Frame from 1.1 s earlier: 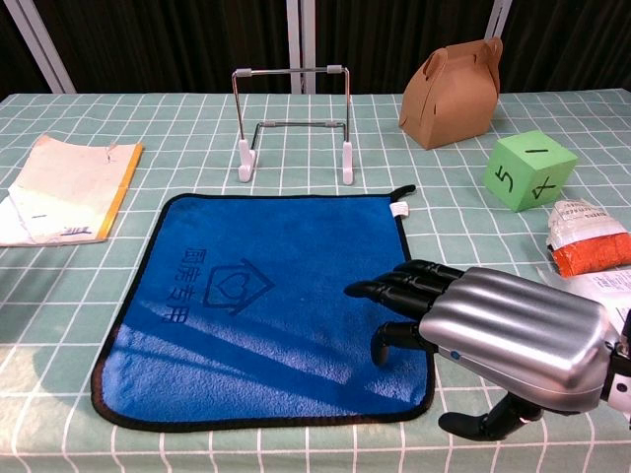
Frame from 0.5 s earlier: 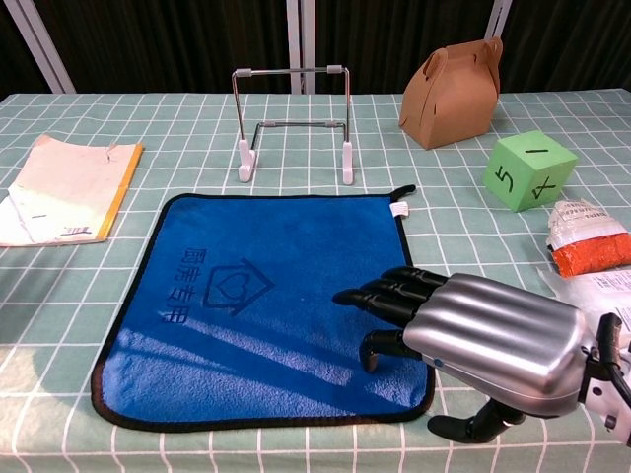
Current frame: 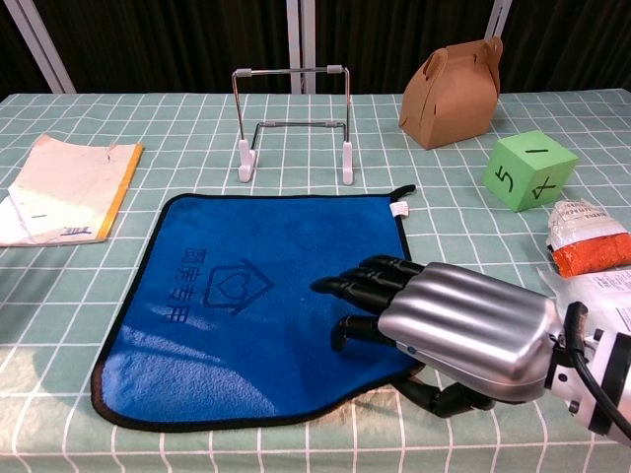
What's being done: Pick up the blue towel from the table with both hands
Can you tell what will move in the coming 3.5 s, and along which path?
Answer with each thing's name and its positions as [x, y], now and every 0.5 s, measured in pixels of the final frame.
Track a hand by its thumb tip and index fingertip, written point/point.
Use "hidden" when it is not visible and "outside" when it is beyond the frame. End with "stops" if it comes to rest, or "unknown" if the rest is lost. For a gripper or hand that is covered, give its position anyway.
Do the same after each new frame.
blue towel with black trim: [268, 306] [266, 305] [261, 294] [248, 253] [236, 217] [237, 198] [253, 157] [271, 88]
left robot hand: outside outside outside [48, 305]/[33, 237] [157, 291]/[127, 240] [151, 238]/[131, 209] [150, 146]/[137, 134] outside
right robot hand: [388, 377]/[337, 349] [372, 355]/[341, 344] [340, 318]/[344, 304] [279, 142]/[268, 153] [238, 77]/[225, 77] [278, 65]/[265, 64] [354, 31]/[342, 28] outside

